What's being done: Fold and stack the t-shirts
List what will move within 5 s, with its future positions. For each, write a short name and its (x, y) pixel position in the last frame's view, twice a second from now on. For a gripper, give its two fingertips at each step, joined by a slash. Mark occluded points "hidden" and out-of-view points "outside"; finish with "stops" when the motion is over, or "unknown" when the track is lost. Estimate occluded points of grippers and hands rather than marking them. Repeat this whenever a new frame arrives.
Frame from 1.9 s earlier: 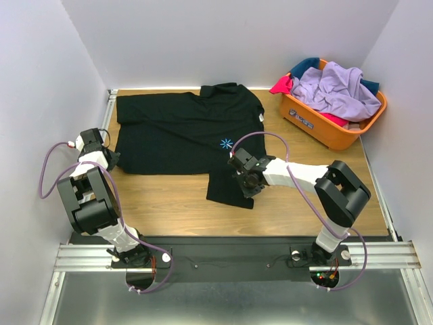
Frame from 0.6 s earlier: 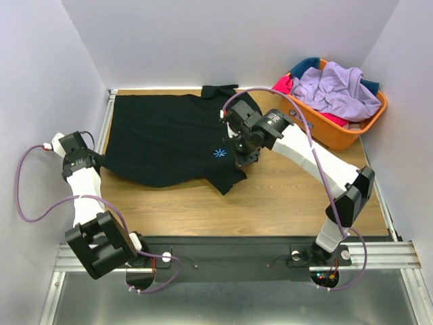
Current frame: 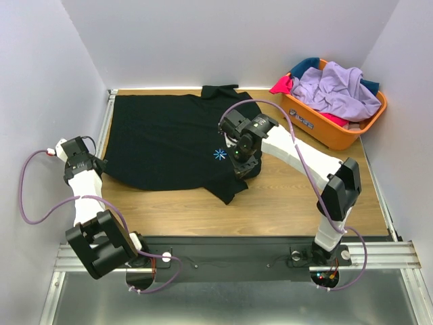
black t-shirt: (185, 141) (187, 135) (187, 130) (187, 127) (188, 125) stops
robot's left gripper: (99, 169)/(99, 169) (104, 160)/(104, 160) (106, 135)/(106, 135) (107, 121)/(107, 121) (114, 115)/(114, 115) (113, 114)/(113, 114) (113, 123)/(124, 111) (134, 150)/(148, 138) (133, 154)/(147, 142) (131, 155)/(145, 143) (118, 160)/(131, 146)
robot's right gripper: (239, 177)/(239, 177) (253, 153)/(253, 153) (251, 136)/(251, 136) (250, 133)/(250, 133) (253, 126)/(253, 126) (254, 120)/(254, 120) (247, 118)/(266, 119) (259, 145)/(277, 145) (257, 153)/(270, 152) (262, 157)/(266, 157) (270, 153)/(270, 153)

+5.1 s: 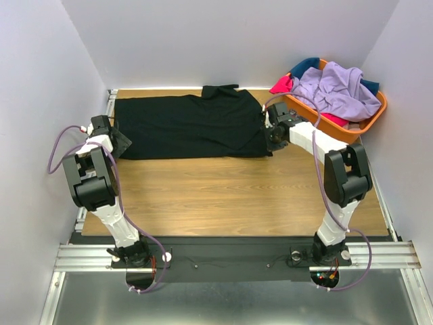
robot's left gripper: (116, 160)/(129, 147) (122, 155)/(136, 142) (147, 139)/(161, 127) (148, 144)/(160, 133) (147, 144)/(157, 135) (147, 144)/(155, 138) (146, 144)/(152, 140) (145, 144)/(145, 144) stops
robot's right gripper: (271, 150)/(272, 149) (269, 146)/(282, 142) (267, 160)/(277, 160) (271, 165)/(280, 165) (271, 162)/(279, 162) (266, 157)/(273, 158) (264, 154)/(266, 154) (276, 151)/(276, 151) (291, 148)/(303, 149) (292, 151)/(306, 152) (295, 153)/(295, 153)

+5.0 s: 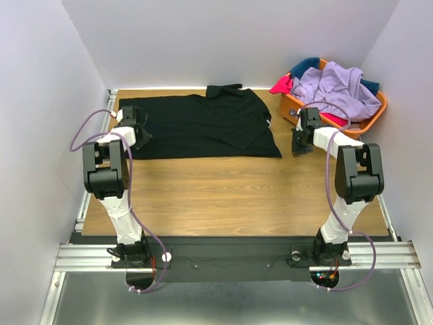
black t-shirt: (198, 125) (196, 127) (197, 128) (201, 132) (206, 139) stops
robot's left gripper: (145, 143)/(145, 143) (137, 149)/(142, 146) (131, 151)/(145, 141) (131, 159)/(146, 151) (127, 173)/(145, 163) (160, 144)/(180, 136) (182, 152)/(201, 144) stops
robot's right gripper: (295, 153)/(295, 153) (278, 142)/(285, 142) (268, 150)/(271, 150) (276, 161)/(276, 161) (280, 167)/(287, 168) (262, 144)/(274, 144) (245, 167)/(255, 166) (247, 171)/(257, 169) (249, 169)/(253, 168) (249, 166)/(252, 166) (248, 161)/(248, 161)

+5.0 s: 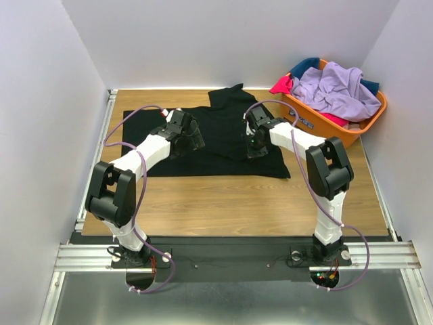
black t-shirt: (206, 139) (206, 139) (206, 139) (206, 139) (205, 138) (202, 138) (199, 138) (198, 138) (196, 137) (195, 136) (193, 136)
robot's left gripper: (183, 153)/(202, 145) (184, 153)/(203, 146) (184, 154)/(203, 146) (171, 163)/(190, 154) (159, 165)/(176, 154) (153, 163)/(170, 152) (161, 143)/(181, 135) (183, 158)/(203, 153) (181, 158)/(201, 153) (177, 157)/(197, 153) (172, 158)/(192, 153)
robot's right gripper: (248, 160)/(248, 160) (243, 145)/(243, 145) (237, 134)/(242, 133) (259, 128)/(276, 129) (284, 141)/(299, 145) (276, 145)/(290, 148) (272, 144)/(286, 147) (269, 140)/(282, 142) (276, 139)/(276, 139) (278, 134)/(278, 134) (269, 137)/(281, 136)

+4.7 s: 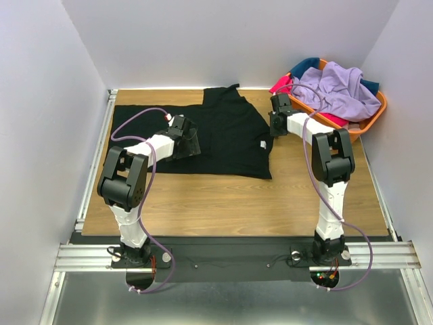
black t-shirt: (194, 136) (191, 136) (189, 137) (187, 136) (185, 135) (183, 135) (183, 135) (185, 136) (191, 137) (202, 140) (201, 141)
robot's left gripper: (176, 157)/(196, 153) (174, 153)/(194, 148) (208, 154)/(228, 153) (204, 157)/(224, 156) (200, 157)/(220, 155) (197, 156)/(217, 154) (199, 156)/(219, 155) (195, 153)/(215, 152) (157, 151)/(177, 145) (142, 153)/(162, 145) (148, 156)/(167, 148)
robot's right gripper: (275, 133)/(279, 133) (269, 139)/(281, 140) (258, 153)/(270, 152) (263, 154)/(263, 154) (274, 146)/(278, 146) (270, 155)/(283, 155) (259, 153)/(270, 153) (257, 158)/(269, 157) (269, 158)/(283, 156) (273, 158)/(291, 155) (250, 141)/(266, 137)

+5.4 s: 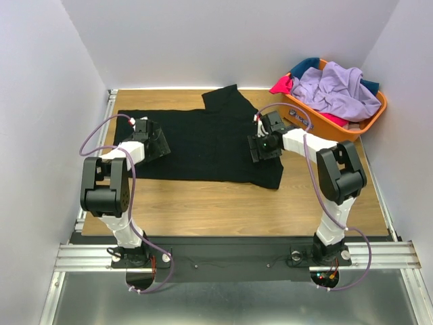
black t-shirt: (201, 142) (203, 151) (204, 158) (205, 159) (206, 168) (209, 179) stops
robot's left gripper: (147, 160)/(166, 152) (147, 170)/(166, 161) (148, 158)/(166, 148) (151, 155)/(169, 147) (150, 165)/(168, 156) (152, 177)/(171, 167) (150, 146)/(169, 136) (148, 157)/(167, 147) (147, 159)/(166, 149) (147, 159)/(166, 149) (137, 159)/(157, 148)
robot's right gripper: (251, 162)/(266, 158) (256, 171)/(271, 168) (253, 150)/(269, 147) (247, 152)/(262, 148) (253, 164)/(269, 160) (256, 168)/(272, 165) (236, 112)/(251, 110) (247, 115)/(261, 114) (238, 113)/(250, 112) (232, 115)/(238, 115) (235, 115)/(235, 115)

